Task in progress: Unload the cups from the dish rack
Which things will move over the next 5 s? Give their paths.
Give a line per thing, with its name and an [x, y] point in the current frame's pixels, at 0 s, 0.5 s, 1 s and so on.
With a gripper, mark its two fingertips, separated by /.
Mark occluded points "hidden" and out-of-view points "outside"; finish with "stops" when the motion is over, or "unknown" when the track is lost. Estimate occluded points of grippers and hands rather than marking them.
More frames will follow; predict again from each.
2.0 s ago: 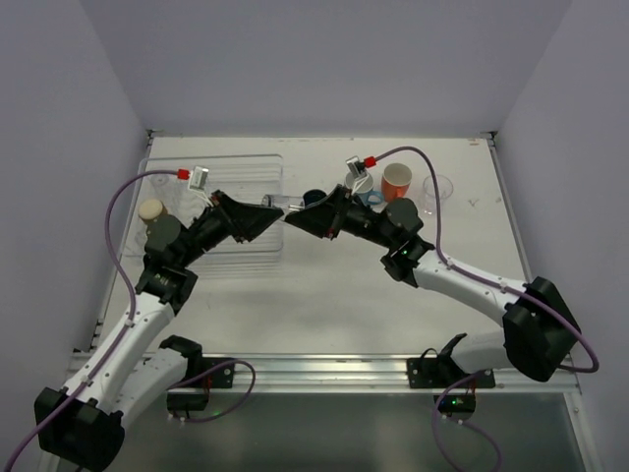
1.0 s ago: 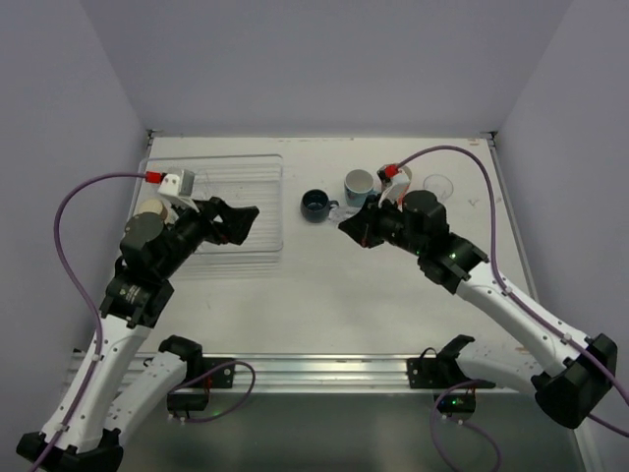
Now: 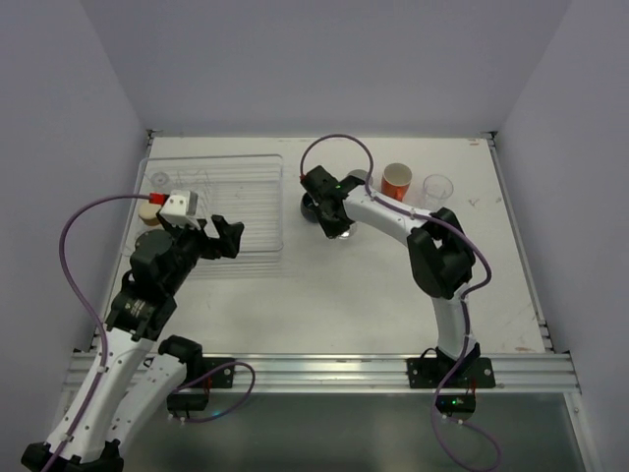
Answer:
cream cup with brown band: [154, 215] [154, 215] [154, 215] [156, 216] [159, 217] [160, 217] [160, 211] [159, 206] [155, 195] [193, 179] [254, 199]
robot's left gripper: [207, 220]/[242, 224] [205, 220]/[240, 223] [181, 211]/[218, 202] [142, 216]/[170, 196] [139, 224]/[168, 205] [144, 220]/[171, 202] [143, 216]/[167, 201] [144, 214]/[163, 201] [136, 196]/[156, 181] [169, 187]/[188, 175] [257, 210]/[264, 206]
robot's right gripper: [337, 235]/[337, 234] [329, 237]/[348, 227] [320, 221]/[347, 209] [324, 246]/[348, 235] [321, 245]/[343, 234] [318, 248]/[340, 236] [317, 249]/[339, 237] [317, 249]/[339, 238] [316, 248]/[338, 237] [315, 242]/[332, 233] [303, 235]/[311, 227]

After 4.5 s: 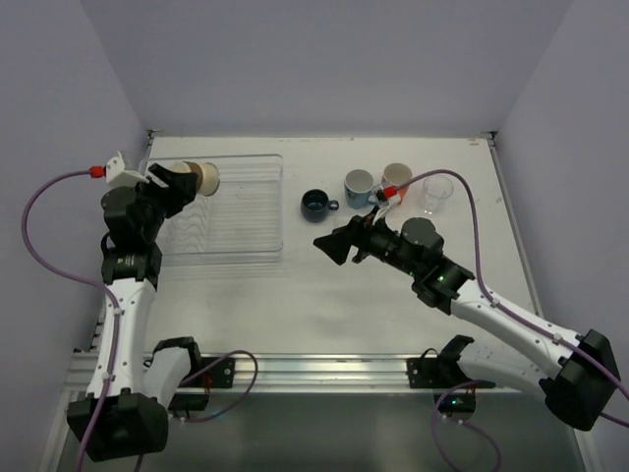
cream cup with brown band: [196, 178] [259, 201] [296, 215] [319, 221] [373, 221] [384, 225] [383, 231] stops
robot's left gripper: [177, 187]/[194, 175] [259, 211]/[266, 207] [278, 219]/[281, 220] [270, 208]/[283, 211] [226, 195]/[258, 197] [213, 212]/[248, 216] [214, 212]/[248, 217] [208, 213]/[243, 214] [173, 193]/[205, 177] [148, 187]/[174, 168] [148, 188]/[172, 170]
robot's right gripper: [315, 241]/[331, 232] [302, 235]/[310, 228] [294, 227]/[296, 223] [310, 229]/[311, 228] [363, 226]/[365, 225] [381, 234]/[383, 234] [373, 237]/[375, 237] [363, 233]/[383, 227] [363, 222]/[387, 217] [355, 230]/[375, 224] [354, 230]/[374, 225]

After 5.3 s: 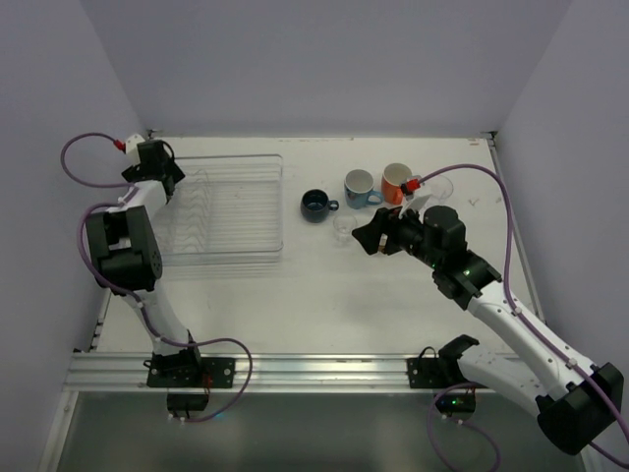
small clear glass: hidden hidden hidden [227, 179] [281, 208] [300, 212] [343, 207] [412, 212] [423, 230] stops
robot's left gripper: [151, 191]/[171, 175] [154, 185]/[168, 175] [143, 164]/[158, 152] [228, 182]/[237, 178] [270, 207]/[273, 207] [285, 215]/[287, 215] [255, 198]/[275, 204] [229, 219]/[261, 228] [225, 223]/[257, 234] [224, 224]/[257, 233] [199, 226]/[235, 223]
robot's right gripper: [354, 231]/[373, 225] [353, 231]/[373, 225] [348, 228]/[365, 222] [327, 227]/[336, 221] [304, 224]/[308, 217] [295, 223]/[295, 222] [334, 210]/[336, 210] [416, 221]/[419, 221] [413, 235]/[415, 236] [405, 234]/[413, 235] [403, 208]/[424, 212]

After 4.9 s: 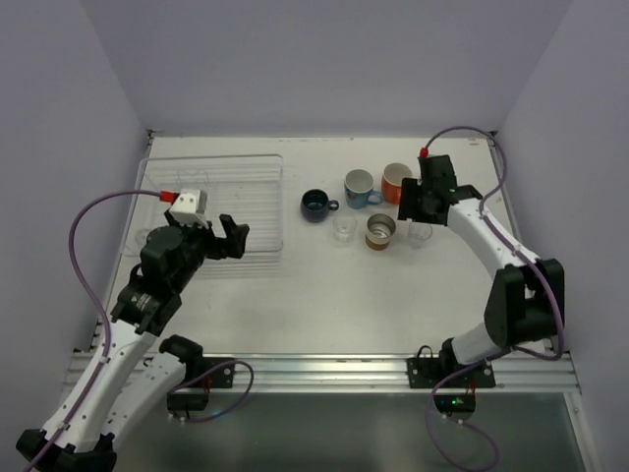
small clear glass: [146, 242] [146, 242] hidden hidden hidden hidden [177, 183] [267, 215] [280, 216] [291, 209] [332, 195]
robot's left gripper: [212, 223]/[247, 226] [173, 238]/[207, 221] [134, 239]/[159, 214] [137, 244]/[159, 221] [139, 245]/[154, 227] [139, 233]/[150, 219] [150, 195]/[161, 182] [251, 212]/[255, 209] [265, 210]/[266, 212] [267, 211]/[274, 217] [225, 205]/[254, 215]
robot's right gripper: [401, 216]/[422, 219] [398, 217]/[417, 220] [386, 220]/[402, 219] [382, 222]/[397, 220] [381, 222]/[395, 220] [378, 224]/[392, 222] [358, 228]/[369, 225] [304, 231]/[309, 226] [289, 218]/[293, 213] [287, 220]/[287, 220] [329, 192]/[329, 192]

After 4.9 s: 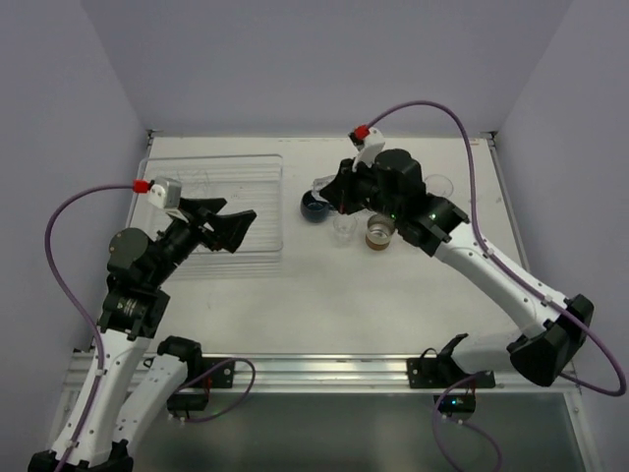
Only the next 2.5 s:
small clear glass: [329, 190] [345, 218] [345, 221] stops
robot's left gripper: [227, 199]/[255, 211] [227, 218]/[258, 229] [226, 218]/[257, 229] [225, 218]/[257, 229] [223, 217]/[255, 227] [210, 207]/[244, 216]
robot's right gripper: [321, 192]/[322, 191] [342, 218]/[342, 218] [338, 220]/[338, 220] [335, 225]/[339, 223] [323, 220]/[347, 207] [377, 205]/[415, 196]

